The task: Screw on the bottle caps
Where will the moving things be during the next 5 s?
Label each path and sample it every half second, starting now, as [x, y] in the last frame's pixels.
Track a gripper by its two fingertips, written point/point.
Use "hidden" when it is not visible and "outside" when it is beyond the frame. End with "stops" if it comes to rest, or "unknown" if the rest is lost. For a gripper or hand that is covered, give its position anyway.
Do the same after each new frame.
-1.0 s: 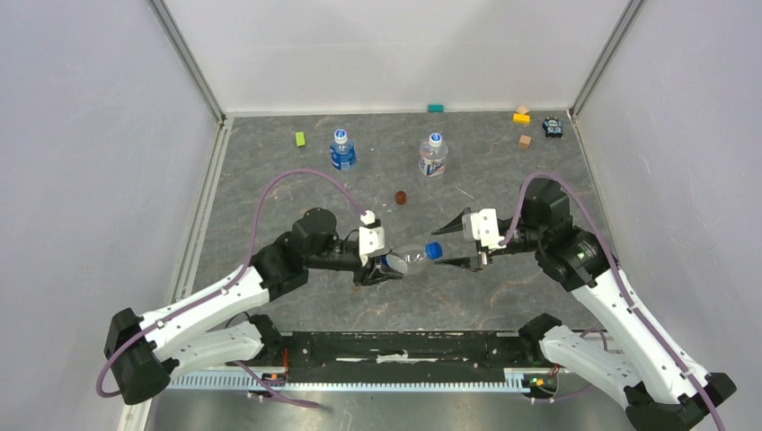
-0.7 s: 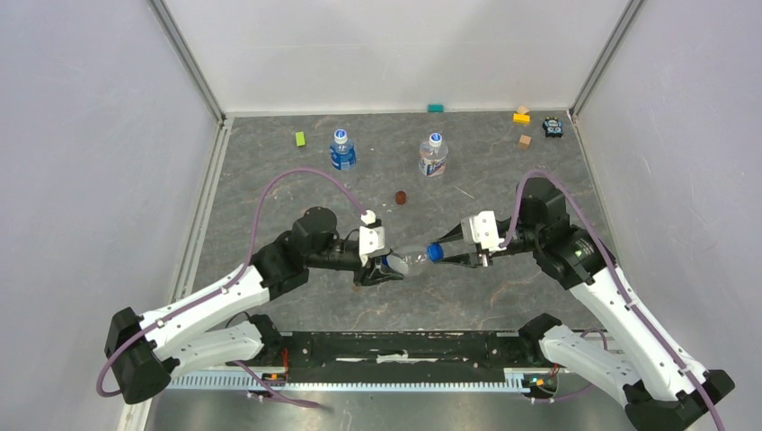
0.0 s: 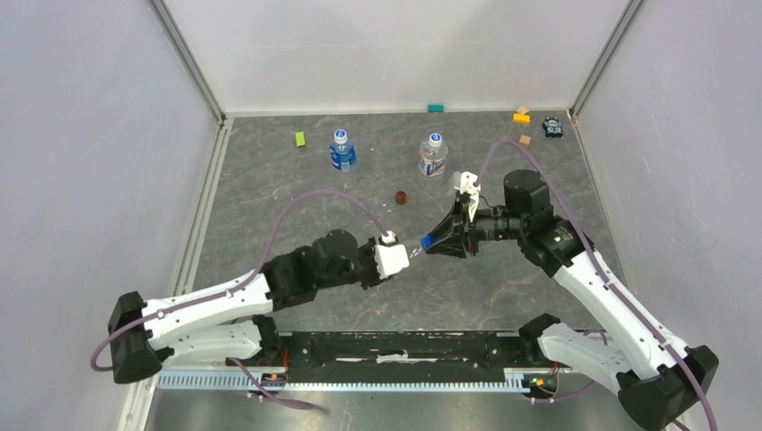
clear bottle with blue label and blue cap: [391, 260] [383, 251] [398, 250] [394, 254] [397, 262] [397, 261] [393, 254] [384, 250] [382, 247] [392, 248] [398, 255]
robot's left gripper: [399, 256]/[402, 268] [392, 242]/[395, 251] [400, 239]/[405, 249] [401, 248]/[404, 261] [407, 258]/[409, 272] [410, 262]/[411, 276] [401, 248]/[406, 260] [390, 242]/[392, 251] [388, 236]/[393, 245] [401, 247]/[404, 260] [407, 255]/[410, 267]
robot's right gripper: [425, 247]/[426, 238] [424, 244]/[428, 240] [425, 222]/[432, 207] [440, 240]/[441, 214] [441, 259]/[437, 237] [437, 254]/[436, 248] [430, 239]/[431, 233] [425, 244]/[428, 241] [424, 230]/[428, 225] [432, 241]/[436, 212] [435, 246]/[435, 235]

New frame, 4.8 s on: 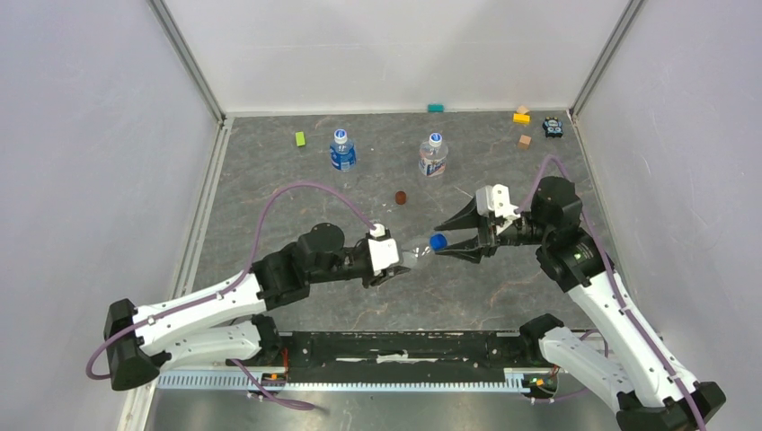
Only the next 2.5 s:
clear bottle with blue label and blue cap: [399, 256] [397, 253] [389, 239] [377, 241] [379, 245] [394, 254]
robot's left gripper: [407, 255]/[410, 267] [404, 249]/[408, 261] [393, 235]/[401, 245] [374, 229]/[385, 234] [361, 235]/[390, 245] [320, 193]/[355, 199]
robot's right gripper: [436, 249]/[435, 228] [432, 236]/[434, 226] [441, 223]/[459, 199] [470, 209]/[500, 187] [479, 214]/[511, 193] [516, 212]/[559, 203]

